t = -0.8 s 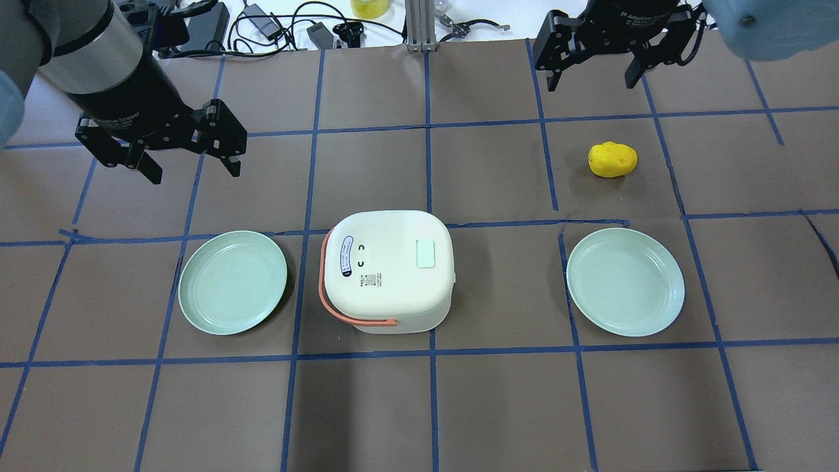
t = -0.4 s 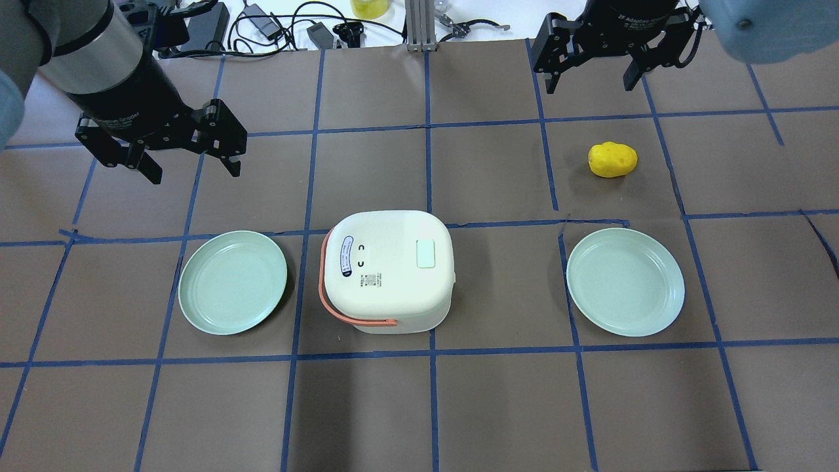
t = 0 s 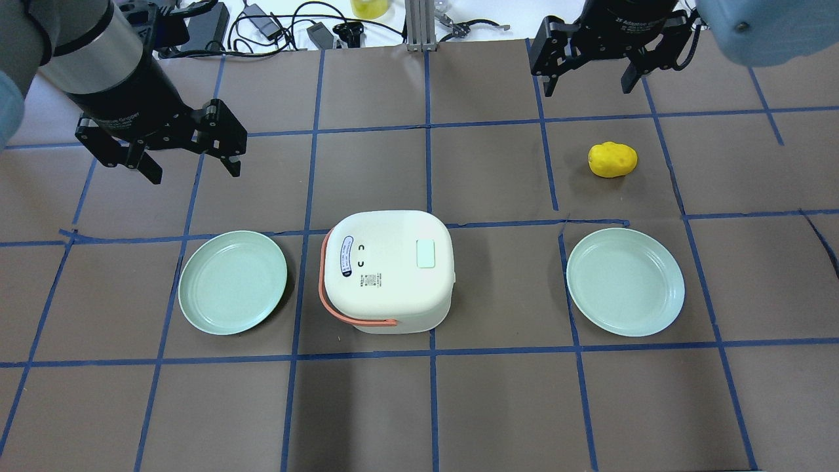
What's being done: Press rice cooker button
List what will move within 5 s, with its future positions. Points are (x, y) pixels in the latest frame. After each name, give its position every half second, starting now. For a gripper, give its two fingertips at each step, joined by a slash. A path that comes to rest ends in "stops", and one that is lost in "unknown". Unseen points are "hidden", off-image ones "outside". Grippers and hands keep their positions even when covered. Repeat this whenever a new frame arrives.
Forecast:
white rice cooker lid: (389, 266) (389, 266) (389, 266) (389, 266) (389, 266) (389, 266) (389, 266) (387, 261) (361, 247) (316, 235) (316, 235)
robot's right gripper: (549, 90)/(622, 87) (524, 105)/(576, 102) (514, 129)/(514, 129) (477, 175)/(477, 175) (443, 222)/(443, 222) (429, 245)/(429, 245) (427, 254)/(427, 254) (427, 249)/(428, 249) (449, 201)/(477, 198) (489, 146)/(559, 136) (557, 90)/(630, 82)

